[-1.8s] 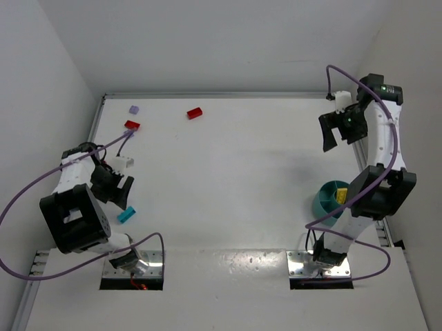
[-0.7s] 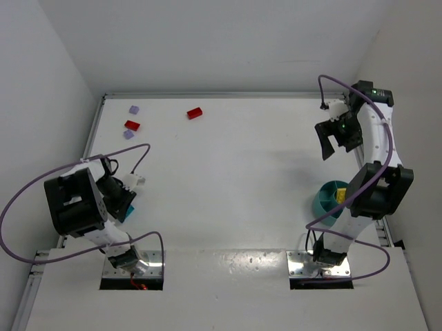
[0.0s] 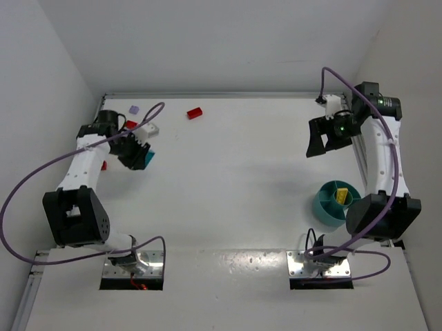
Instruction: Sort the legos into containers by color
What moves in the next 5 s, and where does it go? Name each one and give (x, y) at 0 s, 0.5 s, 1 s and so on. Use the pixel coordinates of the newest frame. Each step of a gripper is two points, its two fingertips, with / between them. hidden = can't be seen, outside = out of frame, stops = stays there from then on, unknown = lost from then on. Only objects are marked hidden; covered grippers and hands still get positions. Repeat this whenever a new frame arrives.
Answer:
teal lego brick: (148, 159) (208, 155) (233, 156) (248, 154) (273, 151) (340, 172) (360, 182) (356, 186) hidden hidden hidden
robot's left gripper: (142, 164)/(145, 168) (207, 162)/(208, 166) (237, 164)/(237, 167) (244, 162)/(244, 166) (218, 148)/(224, 160) (190, 142)/(204, 152) (191, 142)/(205, 151) (191, 143)/(205, 152) (185, 141)/(201, 148) (128, 129)/(151, 130) (113, 140)/(131, 141)
robot's right gripper: (308, 155)/(325, 149) (278, 148)/(285, 142) (250, 153)/(254, 145) (242, 151)/(243, 149) (268, 146)/(271, 143) (341, 169)/(347, 167) (360, 181)/(366, 179) (353, 183)/(358, 182) (349, 182)/(361, 179) (346, 167)/(368, 161) (344, 167)/(366, 163)

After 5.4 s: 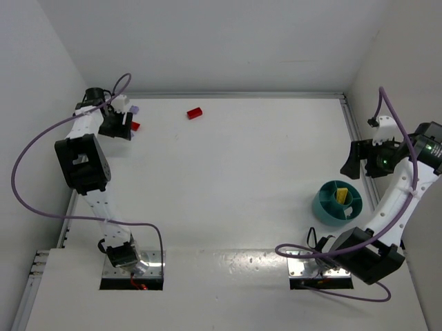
lavender lego brick: (128, 134) (128, 134) (128, 134) hidden (139, 139) (159, 150) (186, 158) (224, 159) (241, 160) (249, 164) (249, 167)
robot's left gripper: (115, 136)/(130, 139) (119, 141)/(132, 144) (121, 137)/(132, 140) (129, 134)/(137, 137) (131, 135)/(138, 137) (145, 164)/(150, 167) (182, 159)/(186, 165) (231, 159)/(235, 165) (240, 159)/(245, 165) (244, 164)/(248, 170) (244, 165)/(248, 172)
robot's right gripper: (342, 170)/(365, 166) (345, 168)/(367, 165) (344, 167)/(367, 165) (344, 168)/(366, 166) (343, 168)/(365, 167) (333, 153)/(351, 152) (303, 156)/(306, 163) (268, 148)/(271, 153) (247, 148)/(251, 154) (244, 158)/(247, 163) (245, 160)/(246, 160)

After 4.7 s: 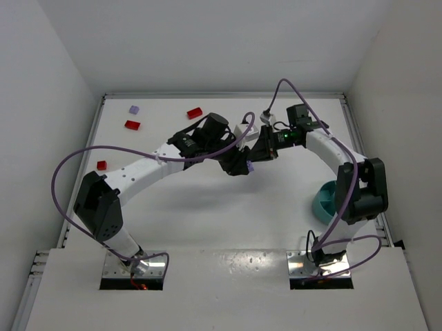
lavender lego brick: (249, 166) (249, 167) (251, 163) (261, 158) (300, 173) hidden hidden hidden (334, 217) stops
robot's left gripper: (244, 165)/(248, 171) (244, 165)/(248, 172) (243, 162)/(247, 168) (239, 155)/(249, 170) (211, 145)/(227, 160) (200, 144)/(216, 155) (195, 143)/(210, 151) (189, 143)/(205, 148) (171, 134)/(189, 138) (129, 103)/(147, 104) (125, 115)/(143, 116)
robot's right gripper: (245, 159)/(246, 161) (245, 159)/(246, 161) (245, 160)/(247, 164) (249, 162)/(251, 163) (304, 176)/(308, 174) (338, 195)/(343, 192) (339, 208)/(343, 203) (337, 210)/(342, 204) (333, 197)/(348, 181) (325, 174)/(344, 162) (320, 171)/(339, 160)

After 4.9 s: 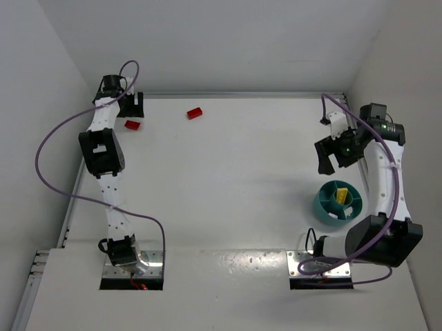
lavender lego brick: hidden hidden hidden hidden (189, 123) (224, 147) (250, 156) (266, 163) (285, 169) (315, 182) (337, 196)
robot's left gripper: (126, 116)/(144, 116) (127, 116)/(143, 116) (130, 111)/(141, 110) (136, 116)/(143, 116) (180, 120)/(185, 124) (223, 152)/(227, 159) (254, 153)/(257, 162) (261, 158)/(264, 166) (247, 143)/(259, 165) (196, 138)/(215, 150) (190, 140)/(208, 149)
robot's right gripper: (320, 171)/(340, 160) (318, 170)/(337, 161) (316, 168)/(336, 161) (314, 167)/(332, 159) (292, 147)/(302, 144) (275, 146)/(275, 156) (262, 151)/(262, 160) (256, 158)/(256, 162) (263, 163)/(264, 164) (314, 178)/(318, 177) (335, 196)/(340, 194)

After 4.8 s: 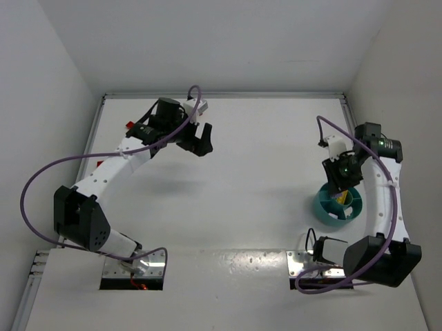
lavender lego brick: (336, 194) (338, 199) (341, 203) (335, 205) (326, 210) stops
long red lego brick: hidden hidden (195, 113) (195, 113) (195, 113) (195, 113) (195, 113) (195, 113) (197, 114) (210, 124) (240, 150)
robot's left gripper: (194, 138)/(212, 149) (189, 141)/(206, 150) (185, 140)/(203, 147) (184, 141)/(202, 147) (179, 139)/(197, 142) (140, 115)/(161, 118) (166, 112)/(182, 122) (178, 113)/(193, 123) (187, 111)/(200, 120) (197, 123)/(202, 126) (227, 149)/(230, 155)
robot's right gripper: (330, 192)/(336, 190) (336, 202)/(341, 199) (335, 202)/(340, 199) (332, 202)/(342, 196) (329, 181)/(343, 173) (328, 140)/(352, 130) (315, 148)/(338, 140) (313, 145)/(335, 139) (312, 145)/(332, 140) (309, 146)/(326, 142) (281, 158)/(290, 163)

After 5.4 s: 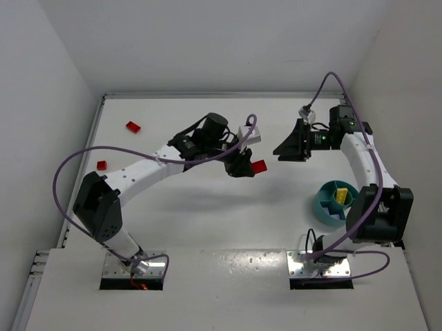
long red lego brick: (258, 167) (267, 165) (281, 161) (329, 167) (337, 182) (334, 179) (335, 181) (334, 183) (333, 185) (329, 190) (327, 192)
robot's left gripper: (253, 168)/(255, 174) (262, 167)/(264, 174) (244, 153)/(254, 172) (189, 135)/(206, 144) (185, 136)/(201, 143) (185, 138)/(200, 145) stops
robot's right gripper: (274, 152)/(278, 158) (267, 165)/(269, 169) (283, 150)/(286, 150) (333, 167)/(338, 164) (336, 180)/(341, 177) (333, 177)/(338, 174) (334, 179)/(339, 175) (334, 181)/(339, 178) stops

